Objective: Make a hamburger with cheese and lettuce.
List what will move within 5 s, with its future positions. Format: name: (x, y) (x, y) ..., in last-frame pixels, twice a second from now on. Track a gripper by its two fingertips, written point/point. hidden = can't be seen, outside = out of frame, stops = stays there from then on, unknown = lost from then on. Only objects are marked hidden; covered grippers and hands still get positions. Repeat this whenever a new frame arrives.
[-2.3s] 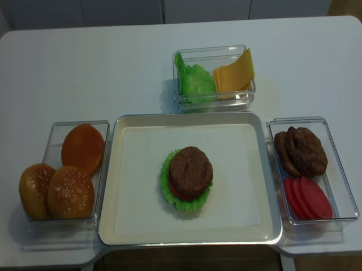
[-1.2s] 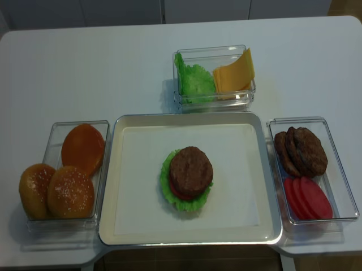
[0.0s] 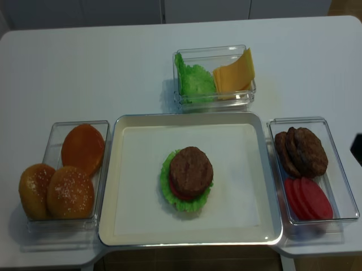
yellow cheese slice: (238, 73) (238, 73) (238, 73) (238, 73) (238, 73) (238, 73) (238, 73) (238, 72) (244, 60) (249, 42) (256, 25)
black robot gripper: (351, 150)/(361, 167) (307, 85)/(324, 97) (271, 46)/(289, 54) (250, 48)/(266, 55) (246, 52)/(256, 57) (245, 53)/(251, 56) (245, 52)/(250, 55) (245, 51)/(249, 53) (247, 35)/(250, 37) (250, 16)/(253, 18) outside

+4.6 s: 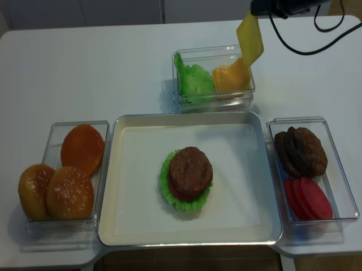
yellow cheese slice: (249, 38) (257, 21) (246, 45) (220, 102) (194, 159) (174, 177) (179, 177) (182, 179) (183, 181) (186, 180) (187, 177)
black robot gripper: (251, 12)/(253, 15) outside outside outside (189, 127)/(192, 130) (167, 149)/(170, 153) (170, 153)/(173, 156) (174, 156)/(177, 159) (179, 160)/(182, 164) (183, 162)/(186, 165) (184, 160)/(188, 163)

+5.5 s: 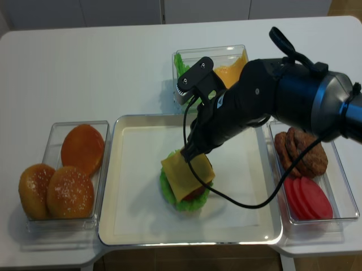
black robot gripper: (184, 158)/(187, 161) (186, 159)/(189, 162) (185, 154)/(203, 162) (201, 135)/(218, 143) (256, 99)/(266, 115) (298, 75)/(300, 101) (336, 62)/(331, 96) outside outside outside outside

